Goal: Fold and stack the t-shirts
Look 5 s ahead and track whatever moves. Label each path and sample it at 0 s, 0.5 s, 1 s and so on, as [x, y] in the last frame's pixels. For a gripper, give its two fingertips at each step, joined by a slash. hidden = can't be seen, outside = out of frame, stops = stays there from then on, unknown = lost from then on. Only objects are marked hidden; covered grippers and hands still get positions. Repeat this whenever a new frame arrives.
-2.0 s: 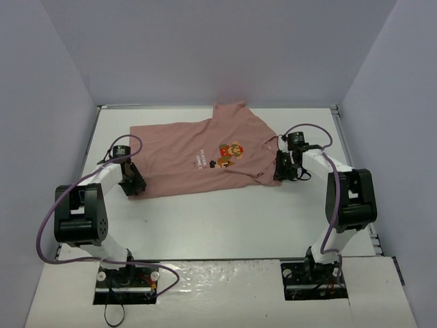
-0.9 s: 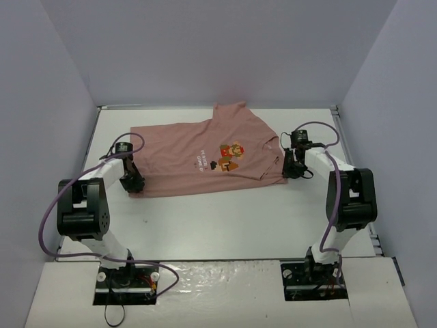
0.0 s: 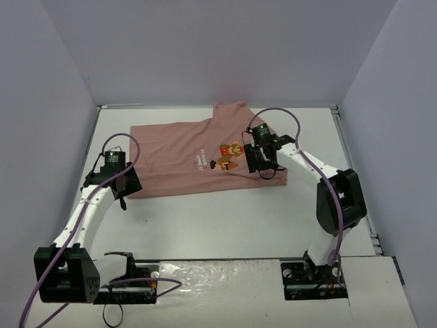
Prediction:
robot's right gripper: [252, 171]/[262, 169] [252, 180]/[262, 177] [256, 179]/[259, 178] [249, 158]/[251, 157] [242, 147]/[250, 144] [260, 162]/[268, 161] [258, 161]/[266, 161] [251, 135]/[259, 135] [241, 148]/[250, 147] [235, 146]/[246, 148] [232, 148]/[242, 150]

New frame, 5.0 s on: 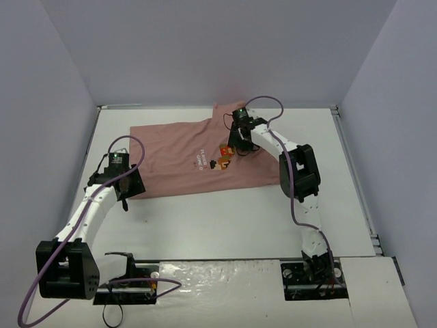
pink printed t-shirt: [210, 156] [210, 156] [210, 156] [210, 156] [209, 154] [209, 155] [211, 155] [212, 156] [212, 156] [213, 157] [218, 169]
robot's left gripper: [128, 195]/[140, 190] [128, 195]/[140, 190] [132, 192]/[144, 188] [140, 195]/[151, 190] [138, 192]/[148, 187] [137, 192]/[147, 186] [137, 192]/[147, 186] [137, 192]/[147, 186] [135, 178]/[146, 173] [140, 187]/[151, 183] [140, 206]/[149, 201]
robot's right gripper: [232, 148]/[242, 150] [220, 142]/[231, 143] [249, 142]/[257, 143] [280, 175]/[284, 177] [287, 178]/[289, 179] [284, 169]/[286, 170] [272, 179]/[275, 180] [283, 180]/[287, 181] [275, 159]/[286, 162] [262, 168]/[274, 168] [269, 187]/[281, 188]

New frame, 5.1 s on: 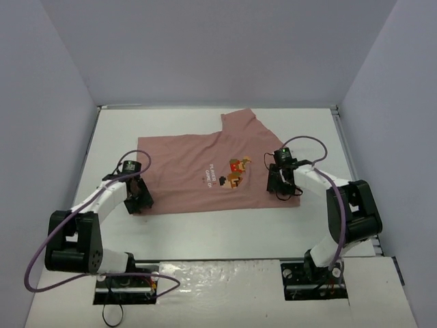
pink printed t-shirt: [218, 171] [219, 173] [219, 174] [219, 177] [218, 187] stops
robot's left gripper: [139, 211]/[148, 206] [137, 187]/[149, 181] [150, 156]/[160, 153] [144, 174]/[154, 170] [138, 170]/[149, 166] [132, 155]/[143, 153] [133, 159]/[145, 158] [142, 158]/[149, 158] stops
robot's right gripper: [271, 191]/[283, 193] [266, 156]/[280, 158] [248, 148]/[259, 147] [252, 161]/[263, 161] [252, 150]/[265, 150] [258, 114]/[269, 114] [255, 126]/[266, 125] [255, 132]/[265, 132] [247, 129]/[260, 127] [244, 132]/[256, 130] [245, 130]/[253, 129]

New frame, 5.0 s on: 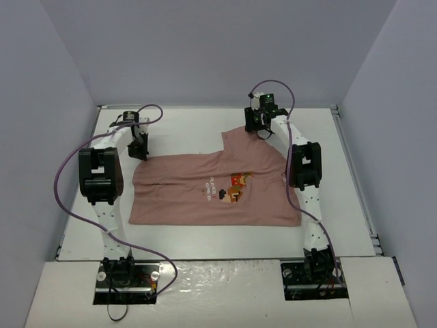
pink printed t-shirt: [218, 186] [218, 185] [212, 177] [210, 174] [210, 175] [210, 179] [210, 183] [209, 186] stops
robot's left gripper: [144, 160]/[147, 160] [144, 160]/[146, 160] [140, 135]/[142, 135] [136, 143]/[138, 142] [131, 146]/[134, 146] [132, 153]/[134, 152] [130, 156]/[132, 155] [129, 161]/[131, 160] [131, 167]/[133, 166] [131, 175]/[134, 173] [117, 173]/[130, 167]
robot's right gripper: [245, 130]/[253, 129] [246, 127]/[248, 127] [249, 118]/[251, 117] [253, 103]/[255, 102] [255, 114]/[256, 113] [256, 125]/[258, 124] [260, 137]/[262, 136] [262, 148]/[264, 147] [265, 158]/[267, 158] [264, 171]/[266, 170] [262, 171]/[273, 168]

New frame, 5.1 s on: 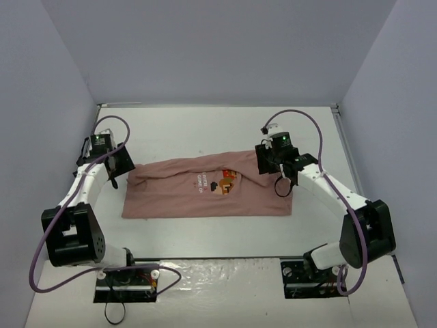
robot's left gripper: [118, 176]/[132, 169] [125, 172]/[134, 168] [129, 168]/[138, 165] [131, 171]/[141, 167] [131, 172]/[141, 169] [131, 172]/[141, 169] [132, 179]/[142, 176] [126, 174]/[136, 170] [132, 177]/[141, 173] [135, 166]/[137, 166] [123, 158]/[137, 153]
robot's right gripper: [259, 167]/[271, 165] [244, 158]/[256, 154] [237, 160]/[247, 157] [240, 160]/[244, 159] [243, 166]/[244, 165] [236, 174]/[238, 173] [235, 210]/[245, 206] [265, 151]/[278, 153] [258, 154]/[269, 157] [270, 153]/[272, 153] [268, 143]/[277, 144]

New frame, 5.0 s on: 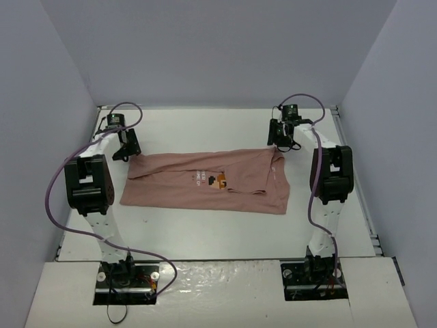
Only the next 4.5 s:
robot's left gripper: [124, 158]/[137, 154] [124, 154]/[137, 150] [131, 162]/[142, 158] [127, 157]/[137, 153] [134, 144]/[147, 140] [142, 163]/[150, 161] [134, 156]/[143, 154] [129, 144]/[145, 141] [144, 152]/[159, 149] [142, 150]/[156, 147]
robot's right gripper: [268, 144]/[277, 145] [257, 149]/[268, 149] [257, 177]/[267, 178] [266, 178]/[276, 179] [267, 180]/[277, 181] [267, 180]/[277, 181] [269, 183]/[279, 183] [260, 155]/[271, 155] [261, 164]/[271, 165] [270, 162]/[280, 163]

